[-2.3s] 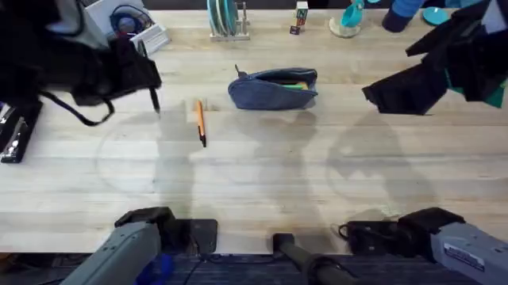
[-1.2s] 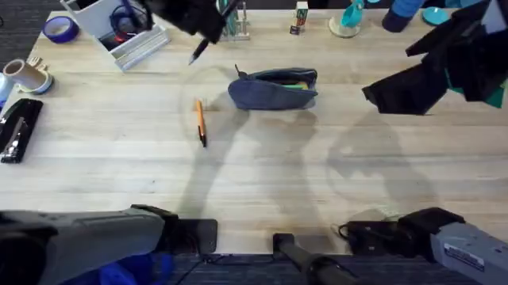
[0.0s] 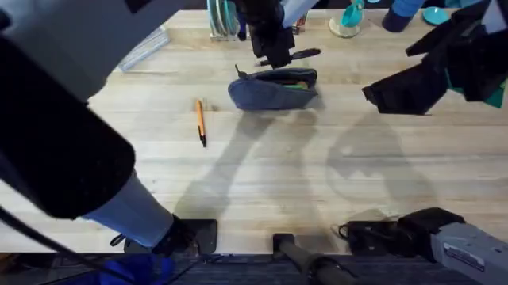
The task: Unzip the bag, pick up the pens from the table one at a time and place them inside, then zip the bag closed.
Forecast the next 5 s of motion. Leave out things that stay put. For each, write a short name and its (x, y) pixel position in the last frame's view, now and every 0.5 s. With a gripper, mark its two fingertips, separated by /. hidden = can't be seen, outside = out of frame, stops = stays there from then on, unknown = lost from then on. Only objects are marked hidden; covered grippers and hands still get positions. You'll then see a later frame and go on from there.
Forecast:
black pen: (287, 58) (291, 65) (286, 82) (285, 87) stops
robot's left gripper: (285, 58)/(285, 58) (287, 66)/(287, 66) (286, 83)/(286, 83) (282, 79)/(288, 98) (281, 72)/(290, 99) (273, 24)/(291, 57) (237, 5)/(268, 40) (178, 24)/(220, 55) (158, 72)/(202, 83) (162, 105)/(202, 103) (170, 111)/(207, 106)

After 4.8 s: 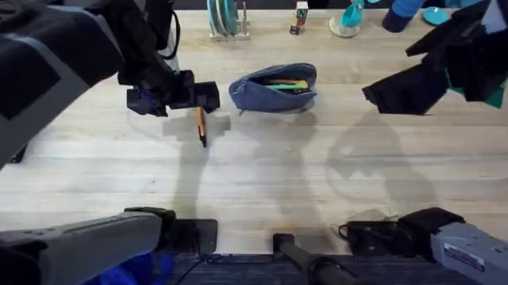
orange pen: (201, 123) (201, 123) (201, 123) (200, 123) (200, 123) (193, 118) (179, 88) (175, 49) (202, 32) (247, 33) (277, 50)
robot's left gripper: (168, 113)/(205, 108) (177, 114)/(211, 109) (181, 117)/(214, 113) (201, 114)/(201, 114) (201, 113)/(201, 113) (196, 103)/(196, 103) (182, 77)/(182, 77) (174, 30)/(174, 30) (209, 21)/(209, 21) (259, 22)/(259, 22) (293, 46)/(293, 46)

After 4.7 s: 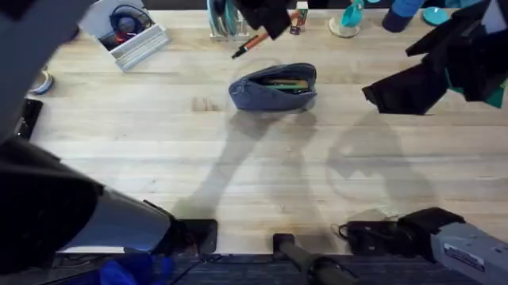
orange pen: (266, 36) (284, 59) (287, 65) (286, 80) (286, 84) (286, 88) stops
robot's left gripper: (277, 27)/(277, 27) (296, 56)/(296, 56) (298, 62)/(298, 62) (295, 78)/(295, 78) (293, 87)/(293, 87) (289, 73)/(297, 101) (288, 70)/(299, 98) (280, 35)/(300, 66) (270, 28)/(295, 61) (235, 17)/(267, 50) (199, 45)/(235, 74)

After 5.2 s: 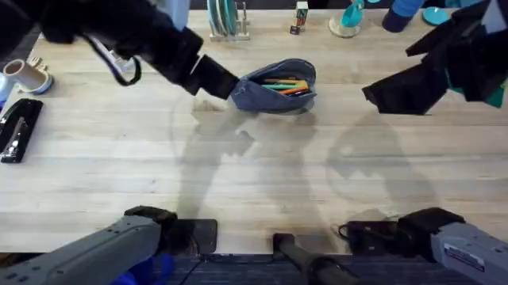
robot's left gripper: (190, 55)/(227, 82) (175, 55)/(209, 76) (188, 64)/(214, 90) (185, 64)/(209, 94) (181, 63)/(203, 92) (186, 65)/(202, 90) (187, 63)/(202, 88) (179, 61)/(195, 87) (171, 56)/(188, 85) stops
robot's right gripper: (366, 85)/(407, 51) (366, 85)/(407, 51) (366, 85)/(408, 51) (366, 83)/(407, 48) (368, 50)/(419, 39) (373, 39)/(423, 46) (349, 51)/(401, 60) (274, 57)/(329, 64) (229, 74)/(278, 77) (225, 80)/(270, 82) (226, 84)/(268, 87)

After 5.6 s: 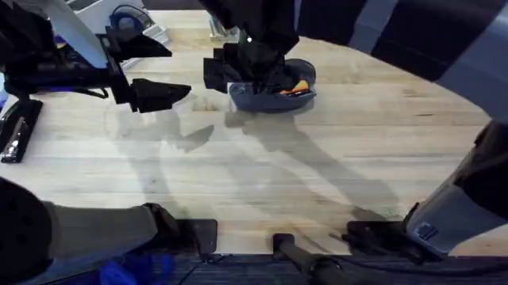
robot's right gripper: (228, 88)/(268, 90) (227, 89)/(264, 91) (228, 87)/(264, 90) (232, 88)/(260, 90) (238, 88)/(253, 89) (246, 88)/(246, 88) (247, 89)/(247, 89) (247, 84)/(247, 84) stops

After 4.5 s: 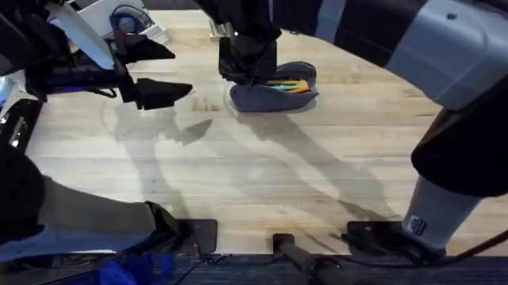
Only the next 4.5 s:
robot's left gripper: (174, 56)/(189, 81) (179, 53)/(193, 81) (196, 63)/(206, 89) (209, 67)/(217, 92) (221, 70)/(227, 95) (232, 71)/(237, 96) (239, 74)/(242, 95) (240, 84)/(240, 84) stops

